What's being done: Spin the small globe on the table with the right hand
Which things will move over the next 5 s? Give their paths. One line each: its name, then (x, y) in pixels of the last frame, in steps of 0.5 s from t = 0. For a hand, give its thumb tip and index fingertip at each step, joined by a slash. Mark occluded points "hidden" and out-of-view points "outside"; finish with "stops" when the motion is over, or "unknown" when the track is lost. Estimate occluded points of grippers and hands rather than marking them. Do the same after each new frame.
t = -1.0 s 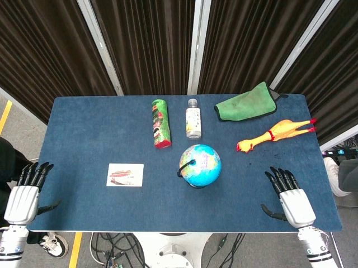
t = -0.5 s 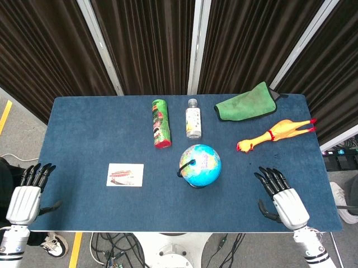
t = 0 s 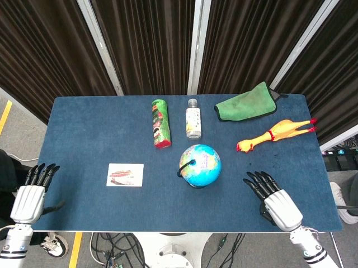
left robot hand: (64, 202)/(60, 166) (64, 202)/(59, 166) (64, 202)/(58, 166) (63, 202)/(58, 166) (63, 202)/(57, 166) (63, 202)/(58, 166) (63, 202)/(58, 167) (62, 203)/(56, 167) (60, 203)/(54, 167) stops
right robot hand: (262, 203)/(243, 179) (240, 204)/(219, 183) (231, 210)/(206, 194) (234, 203)/(210, 184) (238, 189)/(218, 167) (249, 179)/(230, 156) (247, 187)/(228, 164) (239, 188)/(219, 167) (235, 173)/(216, 153) (234, 170)/(215, 150) (237, 185)/(216, 165)

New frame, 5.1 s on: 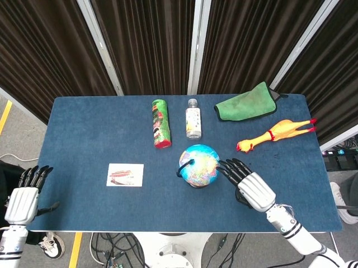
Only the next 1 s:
right robot hand: (237, 188)/(216, 168) (232, 173)/(213, 151) (243, 161)/(225, 140)

